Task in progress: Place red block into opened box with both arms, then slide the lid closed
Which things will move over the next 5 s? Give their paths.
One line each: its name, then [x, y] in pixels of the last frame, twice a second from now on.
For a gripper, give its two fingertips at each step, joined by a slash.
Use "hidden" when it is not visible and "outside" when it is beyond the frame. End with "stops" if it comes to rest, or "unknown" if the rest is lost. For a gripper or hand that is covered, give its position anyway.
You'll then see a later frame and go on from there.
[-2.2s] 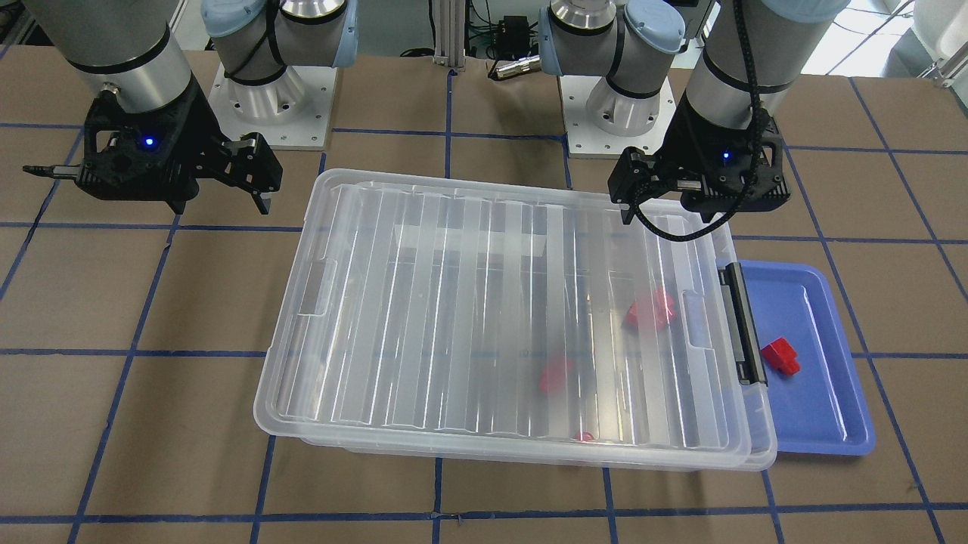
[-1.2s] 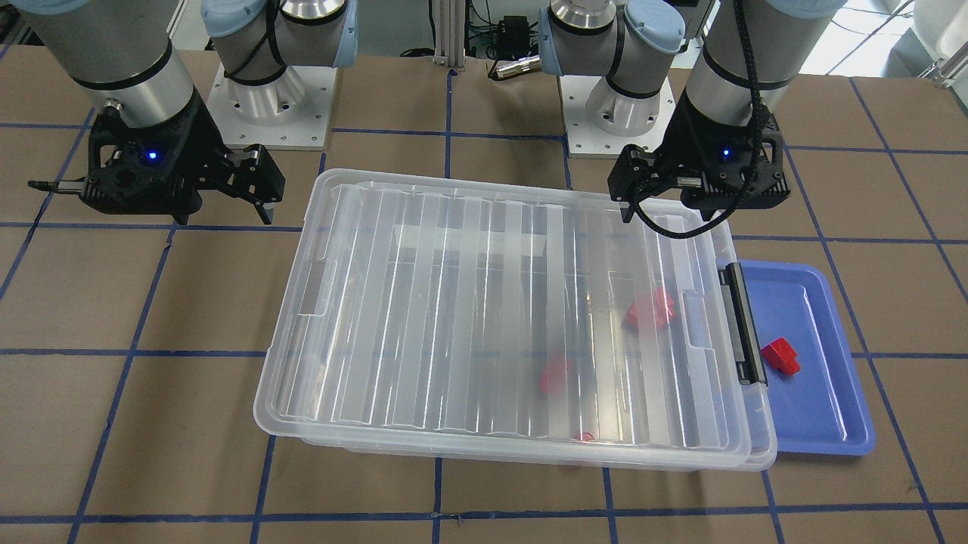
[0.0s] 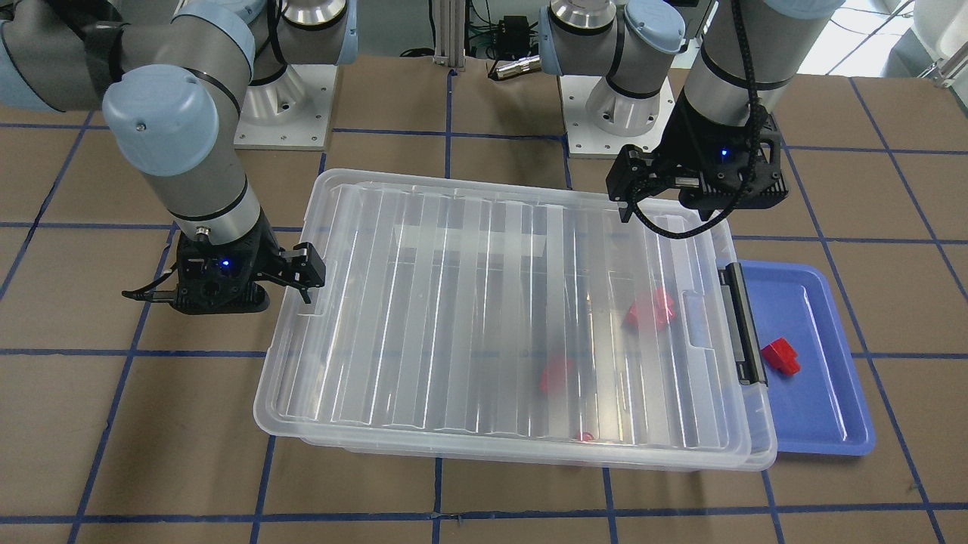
clear plastic lid: [507, 313] [453, 311] [408, 309] [380, 307] [371, 307] stops
red block: [780, 357] [780, 357] [780, 357] [780, 357] [780, 357] [780, 357] [780, 357] [780, 357] [780, 357] [798, 342] [824, 320]
robot's left gripper: [696, 216]/[625, 217] [696, 216]/[624, 217] [703, 214]/[631, 216] [736, 211]/[658, 214] [812, 253]/[748, 262] [856, 300]/[807, 305] [843, 328]/[802, 342] [822, 350]/[788, 371] [795, 350]/[766, 371] [779, 347]/[766, 356] [820, 323]/[805, 331]
robot's right gripper: [301, 299]/[234, 302] [254, 304]/[183, 305] [194, 310]/[120, 305] [158, 311]/[83, 305] [149, 306]/[72, 300] [179, 253]/[95, 252] [259, 223]/[177, 225] [264, 220]/[182, 220] stops

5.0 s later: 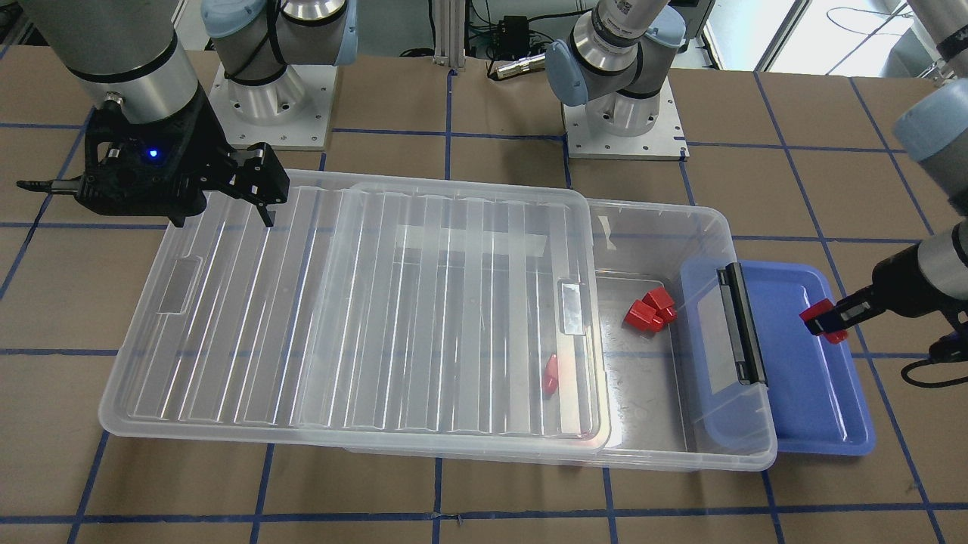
clear plastic lid: [371, 307] [371, 307] [371, 307] [371, 307] [371, 307] [371, 307] [371, 307] [374, 307] [430, 311] [484, 314] [507, 316]
red block: [824, 320] [764, 319] [705, 317] [665, 323] [647, 348] [635, 378] stops
robot's left gripper: [820, 323]/[805, 331] [785, 288]/[763, 293] [711, 302]/[689, 306] [667, 325]/[645, 328] [660, 344]/[638, 345] [690, 349]/[633, 350] [701, 314]/[632, 313] [695, 243]/[622, 239] [692, 242]/[621, 241] [692, 215]/[621, 217] [690, 206]/[619, 206]
robot's right gripper: [269, 221]/[187, 221] [269, 221]/[187, 222] [268, 221]/[187, 221] [222, 227]/[137, 224] [103, 229]/[18, 215] [82, 238]/outside [123, 257]/[50, 251] [152, 261]/[83, 257] [189, 271]/[121, 268] [263, 276]/[193, 281] [282, 284]/[213, 290]

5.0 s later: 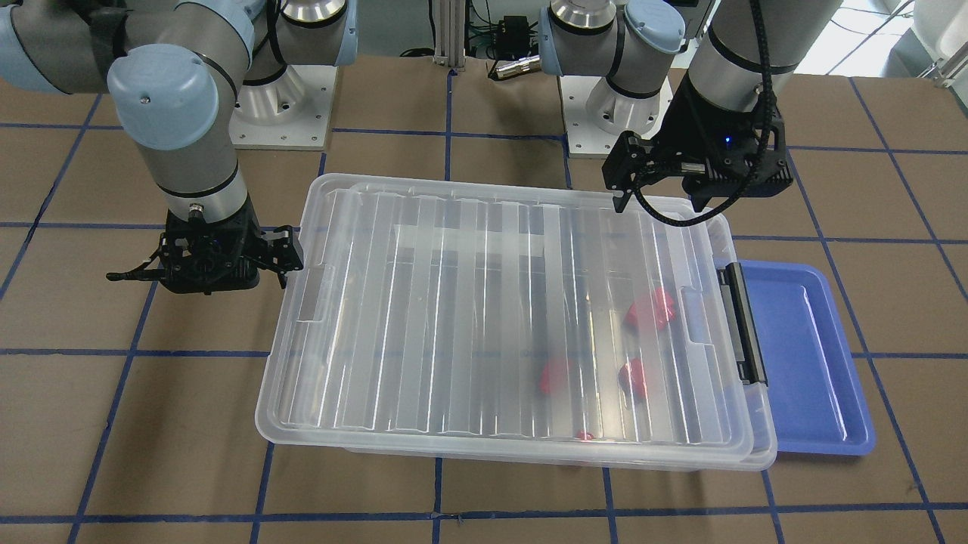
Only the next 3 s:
robot's left gripper: [690, 206]/[619, 206] [688, 211]/[617, 210] [688, 217]/[618, 217] [693, 229]/[621, 228] [692, 239]/[620, 238] [687, 262]/[617, 262] [686, 269]/[616, 269]
robot's right gripper: [282, 284]/[213, 290] [282, 289]/[210, 294] [279, 263]/[200, 263] [274, 219]/[196, 213] [268, 207]/[190, 200] stops

